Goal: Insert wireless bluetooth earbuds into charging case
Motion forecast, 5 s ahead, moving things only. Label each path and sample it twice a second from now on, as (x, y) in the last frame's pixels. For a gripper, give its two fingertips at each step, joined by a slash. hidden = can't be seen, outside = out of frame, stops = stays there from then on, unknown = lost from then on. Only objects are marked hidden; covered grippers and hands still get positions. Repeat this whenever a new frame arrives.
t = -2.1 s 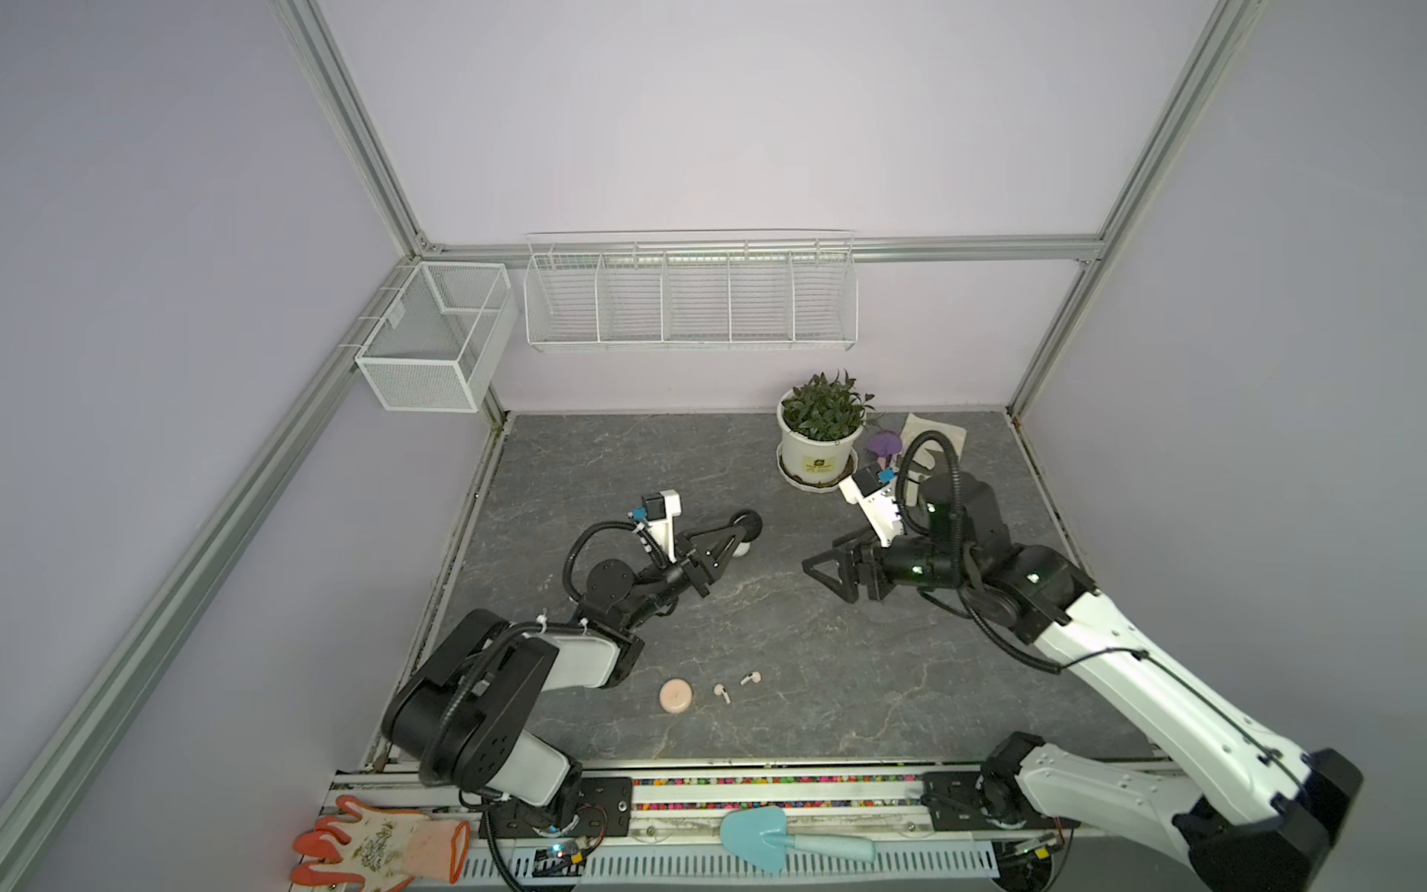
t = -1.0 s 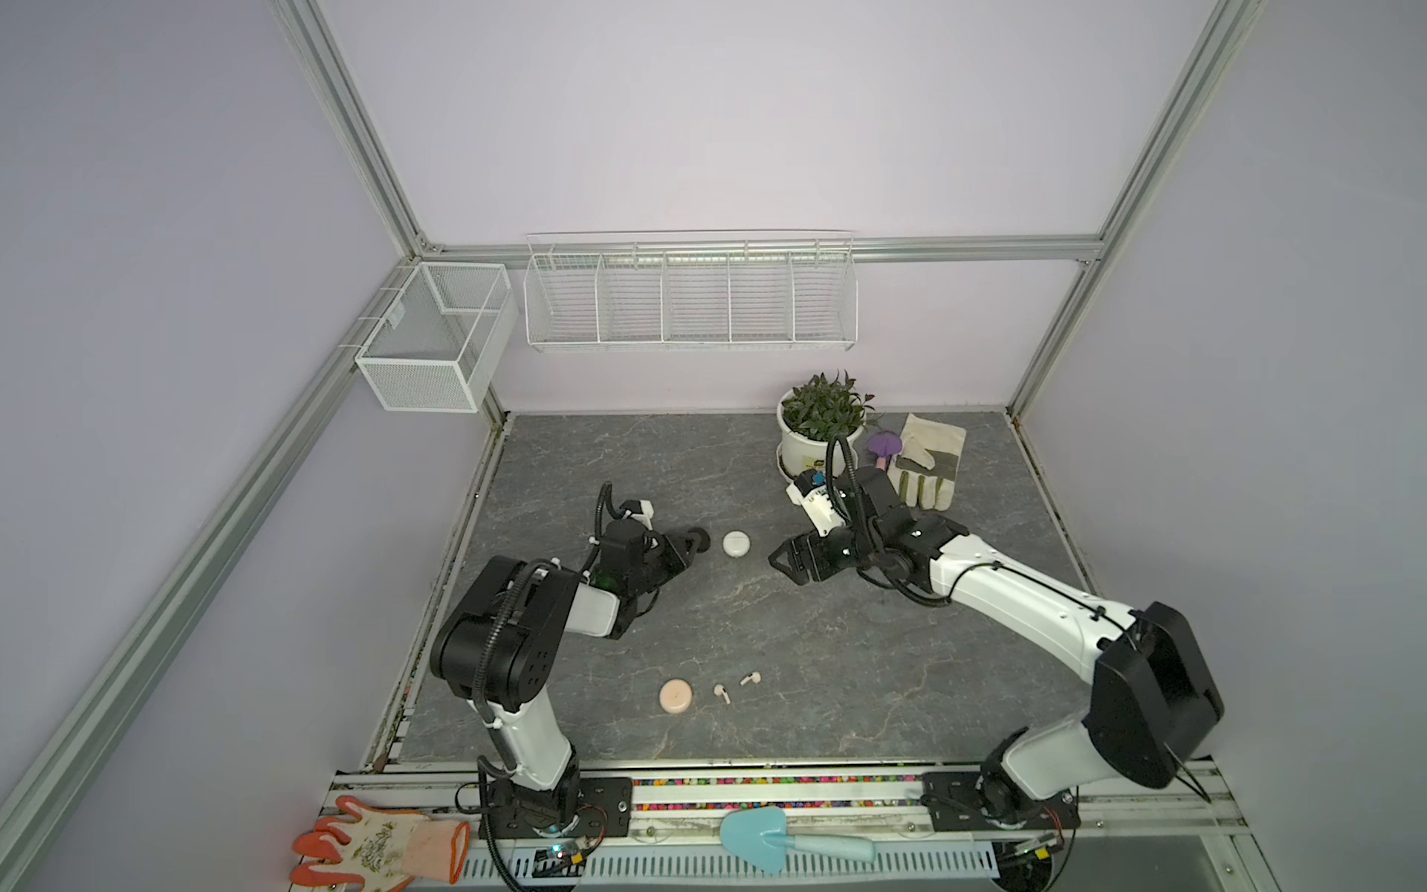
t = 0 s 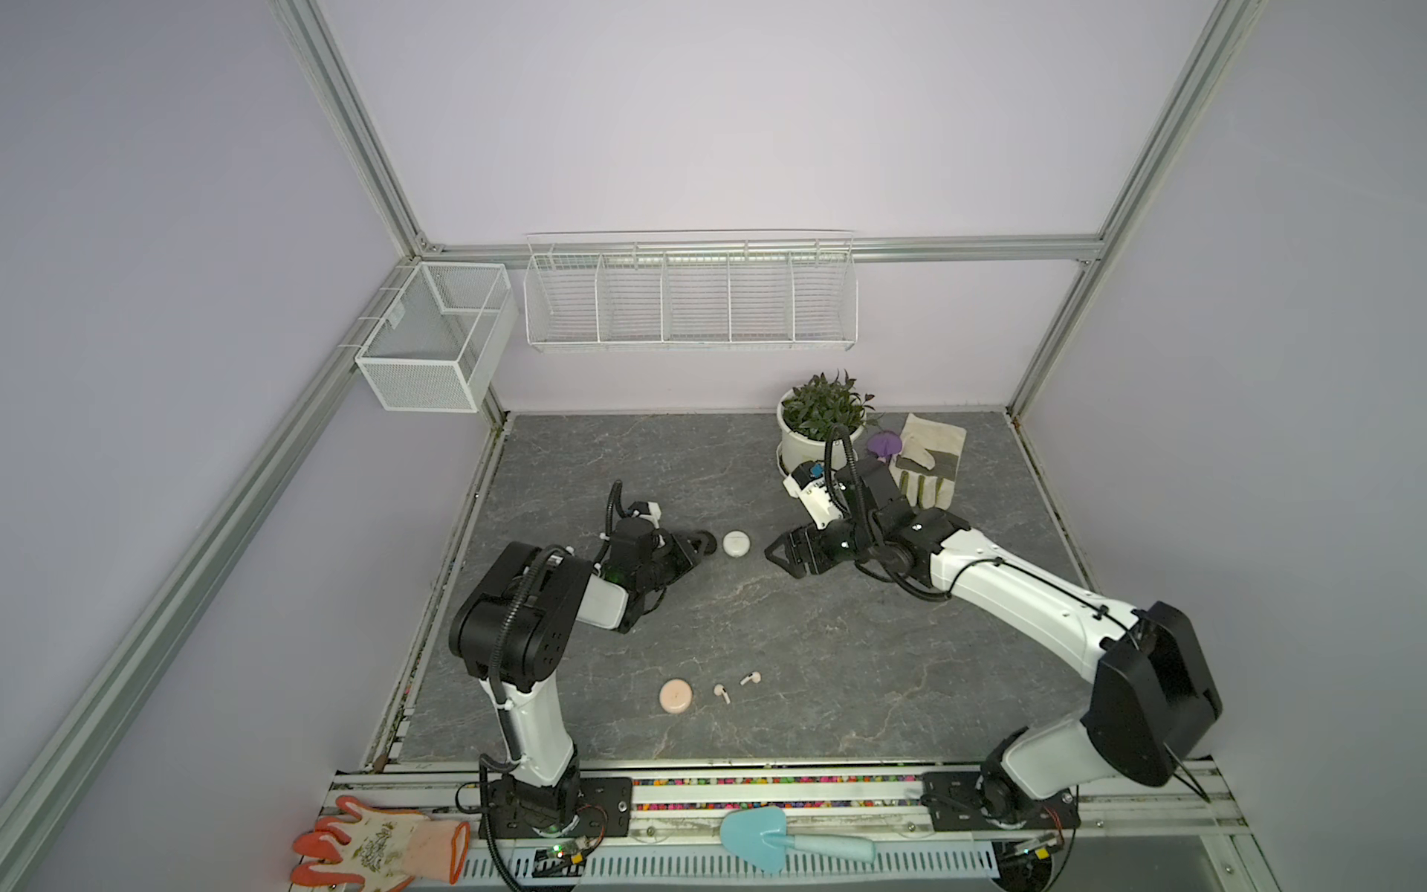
pink round charging case: (676, 696) (676, 696) (676, 696) (676, 696) (676, 696) (676, 696) (675, 696) (673, 689) (673, 670) (705, 622) (732, 587)
robot's left gripper: (697, 547)/(707, 540) (686, 554)/(700, 543) (691, 543)/(705, 533) (661, 568)/(680, 556) (622, 627)/(639, 609) (630, 628)/(647, 607) (631, 626)/(648, 606) (631, 625)/(648, 604) (631, 624)/(646, 605) (649, 581)/(658, 568) (700, 575)/(707, 569)
robot's right gripper: (766, 554)/(797, 539) (767, 556)/(798, 541) (773, 558)/(805, 542) (740, 691)/(750, 637) (688, 708)/(676, 654) (681, 717)/(667, 669) (683, 715)/(671, 671) (677, 714)/(668, 678) (679, 702)/(674, 671) (707, 632)/(710, 601) (729, 590)/(737, 560)

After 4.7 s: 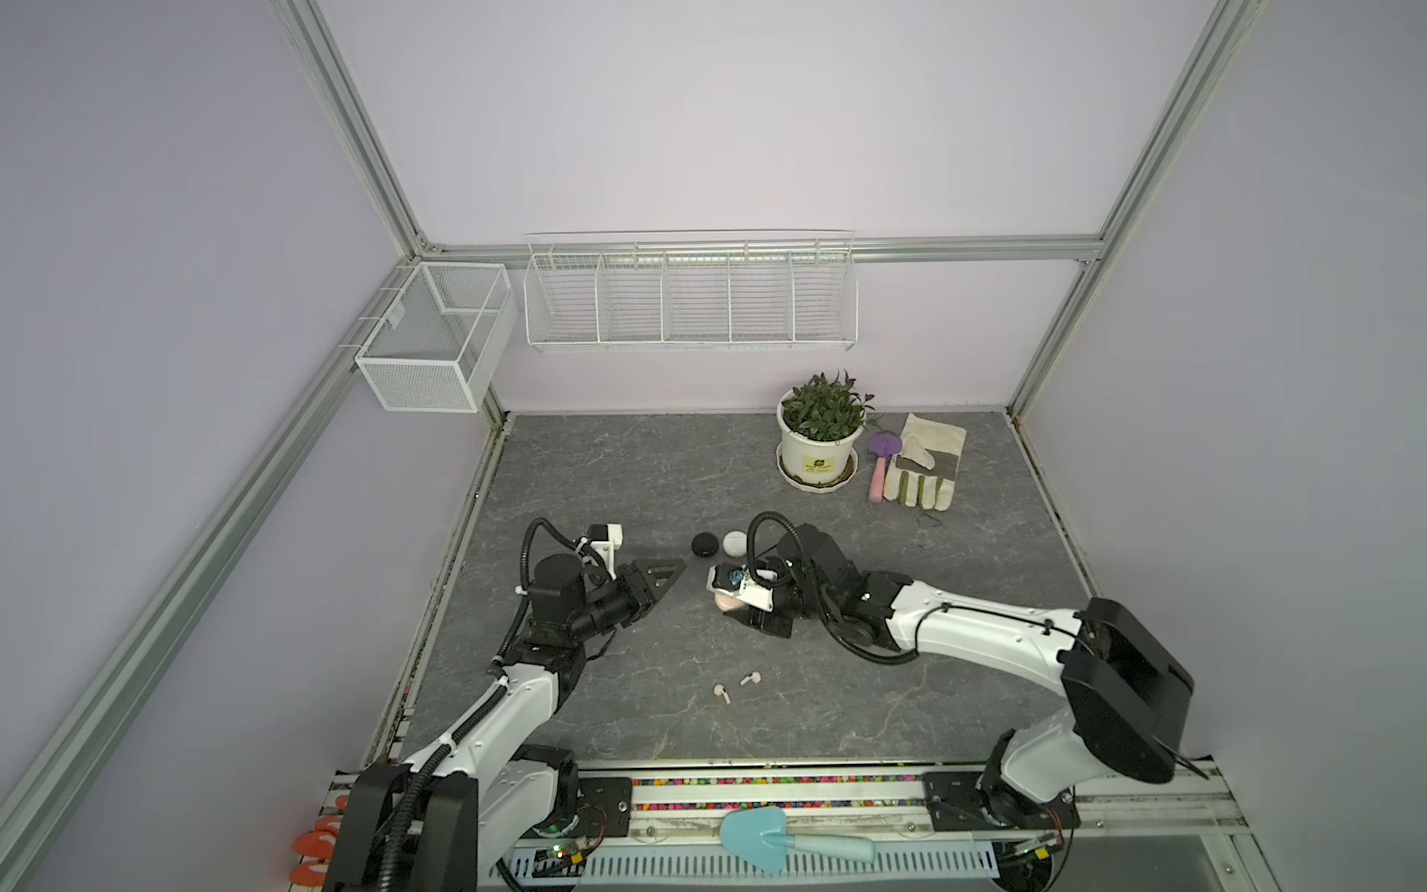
robot's left gripper: (674, 574)/(682, 565) (712, 575)/(718, 571) (729, 576)/(733, 572) (734, 571)/(735, 569) (731, 574)/(732, 572) (729, 573)/(730, 572) (742, 585)/(745, 589) (746, 604)/(749, 613) stops
robot's right gripper: (726, 612)/(731, 582) (728, 588)/(736, 558) (727, 583)/(736, 553) (726, 582)/(735, 551) (723, 582)/(732, 551) (721, 581)/(730, 550) (756, 600)/(770, 553) (785, 631)/(792, 582) (758, 612)/(763, 566) stops

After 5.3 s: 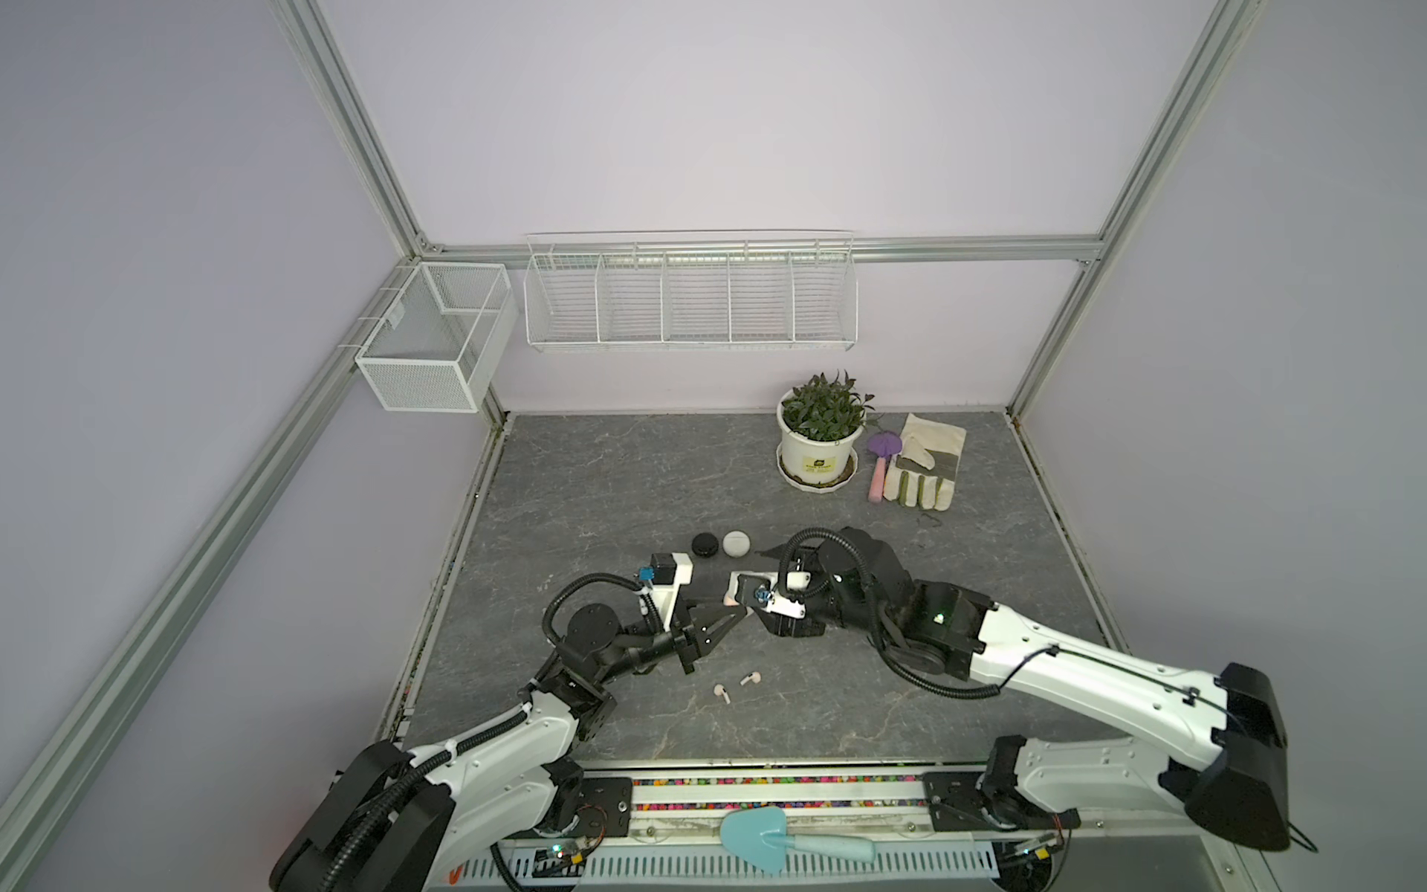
robot's right gripper: (750, 600)/(757, 554) (750, 596)/(758, 550) (750, 595)/(758, 548) (750, 594)/(760, 542) (750, 591)/(761, 538) (756, 584)/(768, 531) (754, 608)/(762, 551) (749, 605)/(756, 551) (751, 597)/(760, 543) (753, 583)/(766, 528) (769, 584)/(791, 528)

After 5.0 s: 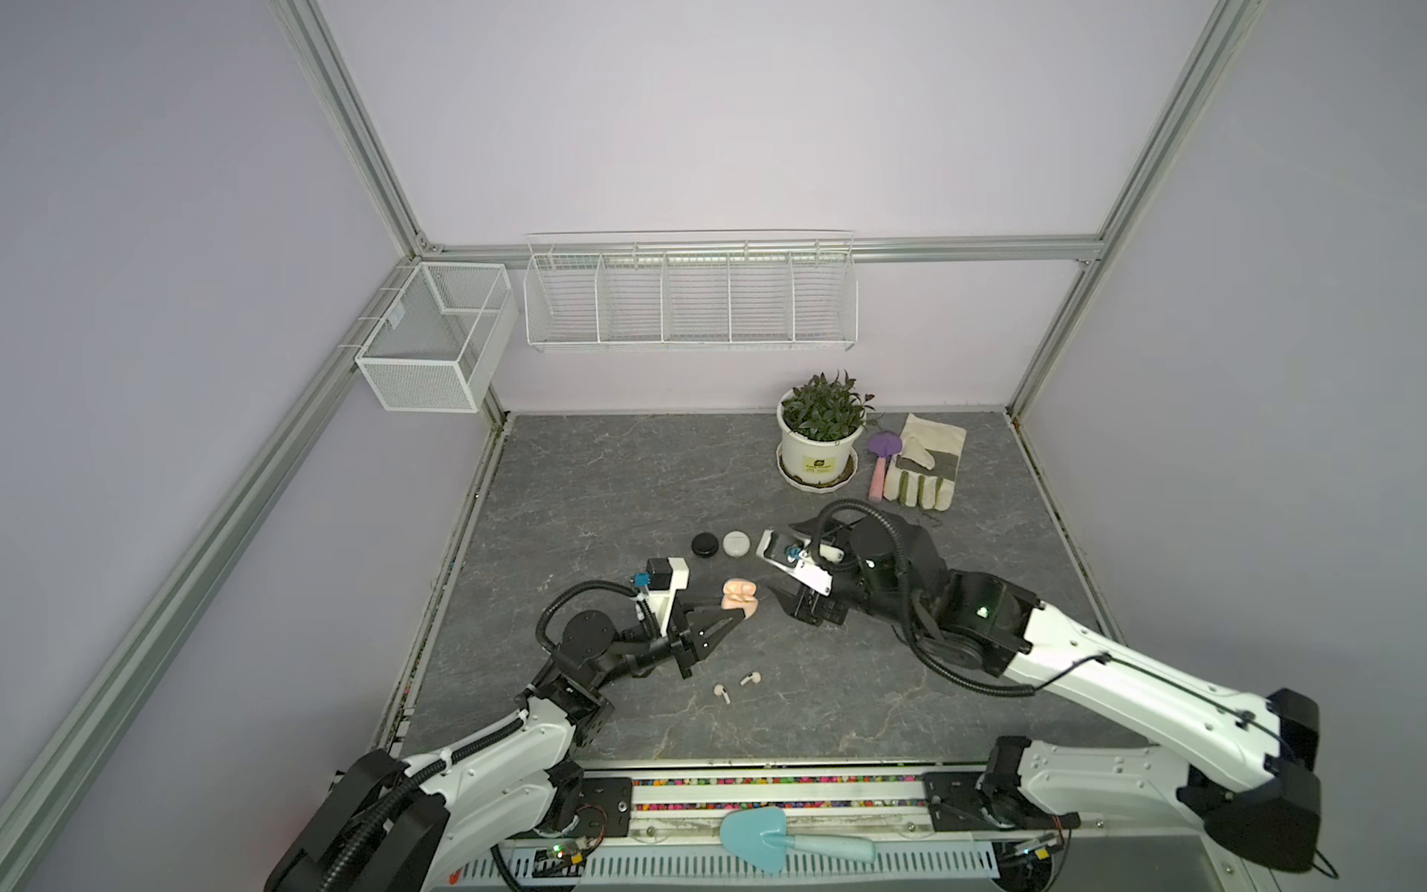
pink round charging case: (740, 598) (696, 573) (662, 580) stops
robot's left gripper: (736, 602)/(741, 611) (695, 579)/(702, 586) (664, 585)/(673, 591) (666, 592)/(674, 598) stops
robot's right gripper: (769, 584)/(791, 528) (746, 650)/(774, 628) (711, 689)/(732, 669) (709, 693)/(725, 676) (711, 693)/(725, 679) (715, 689)/(726, 679) (715, 690)/(734, 674) (716, 696)/(735, 680) (711, 698)/(725, 687) (708, 708)/(728, 690) (720, 702)/(734, 690)

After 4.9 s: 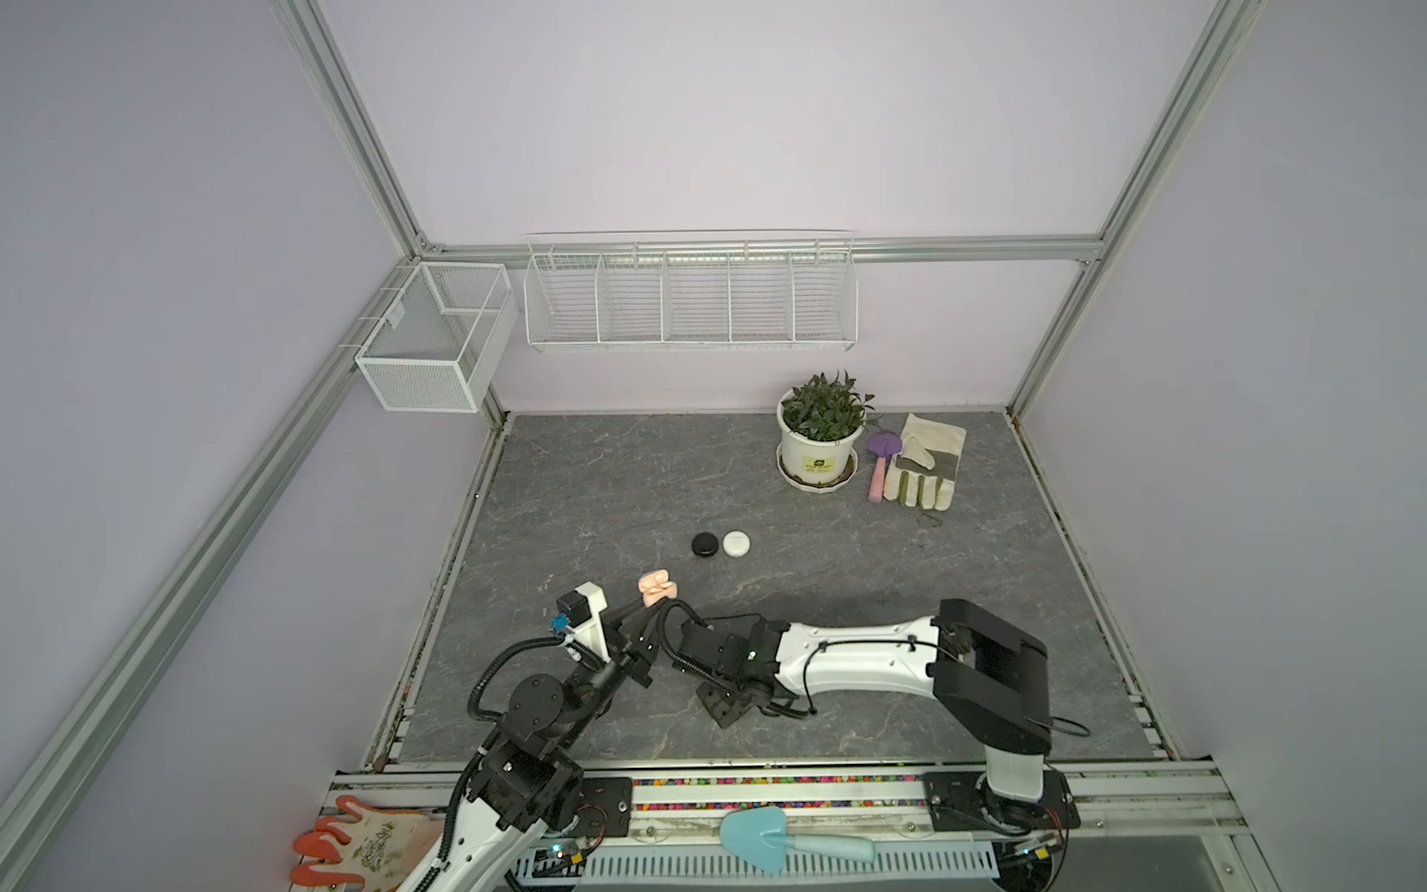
pink round charging case: (658, 589) (657, 588) (655, 586) (654, 586) (653, 586) (658, 586) (684, 585) (716, 583) (740, 582) stops
robot's left gripper: (657, 594)/(666, 599) (657, 594)/(666, 599) (656, 594)/(665, 598) (655, 593)/(664, 597) (655, 593)/(664, 597) (658, 593)/(667, 597) (680, 590)/(689, 595) (712, 592)/(720, 601) (736, 586)/(742, 597) stops
robot's right gripper: (717, 702)/(733, 689) (724, 701)/(737, 690) (719, 694)/(734, 683) (720, 691)/(731, 682) (722, 689)/(731, 681) (735, 664)/(744, 658) (767, 622)/(777, 615) (782, 590)/(792, 581) (769, 569)/(778, 558) (739, 564)/(749, 552) (737, 565)/(747, 554)

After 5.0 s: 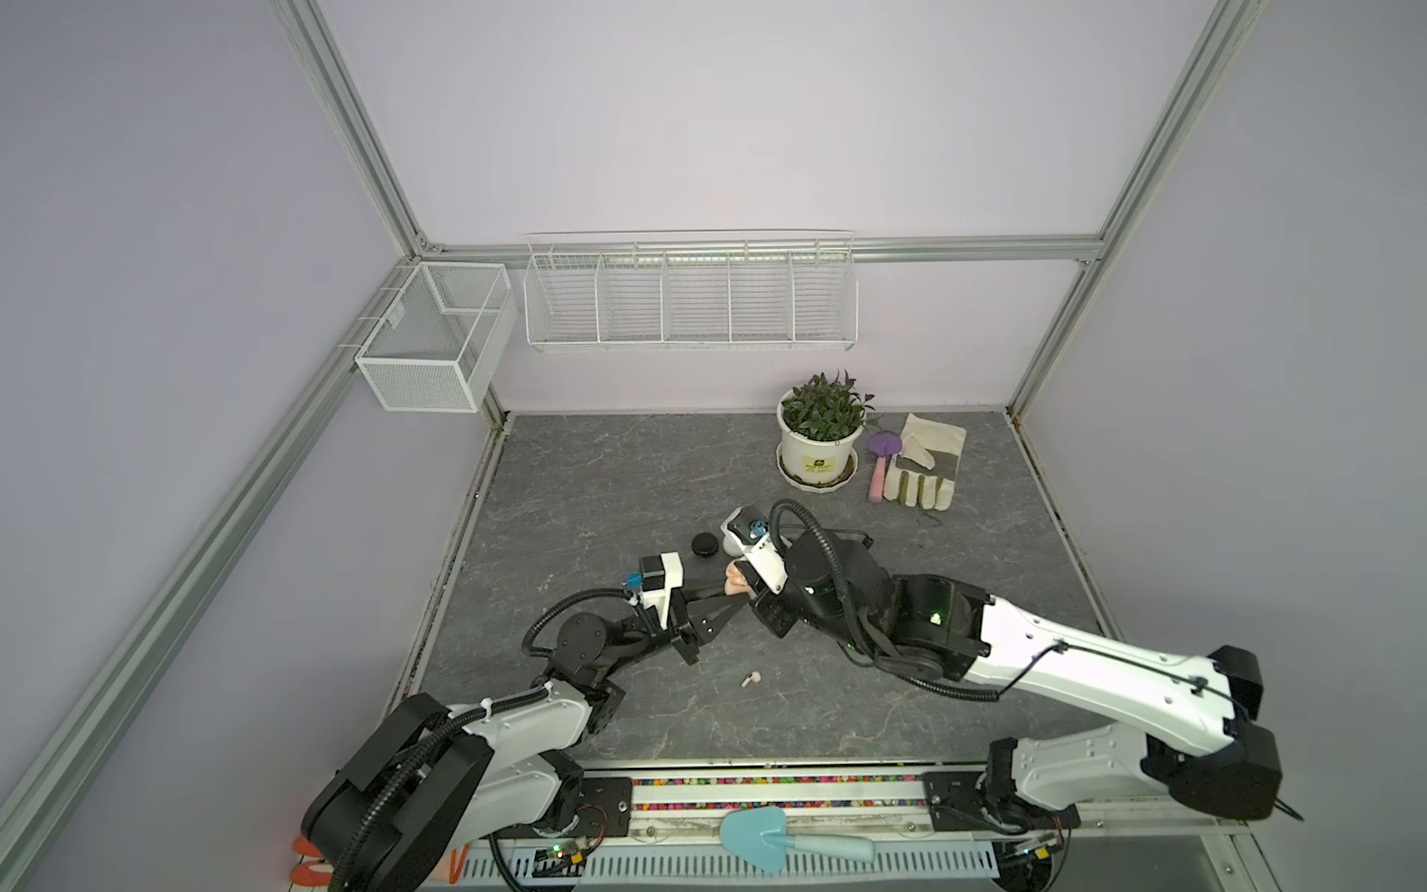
pink round charging case: (742, 580) (740, 573) (740, 573) (733, 583) (722, 587) (717, 585) (714, 582) (700, 581) (686, 580) stops
pale pink earbud: hidden hidden (747, 584) (742, 589) (730, 594) (724, 591) (721, 589) (709, 586) (695, 584) stops
robot's left gripper: (741, 583)/(745, 594) (742, 576)/(746, 588) (741, 576)/(746, 587) (730, 589)/(735, 601) (718, 591)/(723, 602) (712, 589)/(719, 599) (711, 587)/(718, 597) (696, 585)/(703, 594) (682, 585)/(690, 591) stops
robot's right gripper: (737, 565)/(747, 554) (734, 568)/(745, 556) (730, 574)/(749, 551) (813, 624)/(835, 606) (765, 686)/(782, 672) (757, 676)/(773, 663) (756, 673)/(772, 659) (760, 672)/(779, 658) (747, 687)/(772, 676) (742, 696)/(766, 685) (734, 694)/(756, 683)

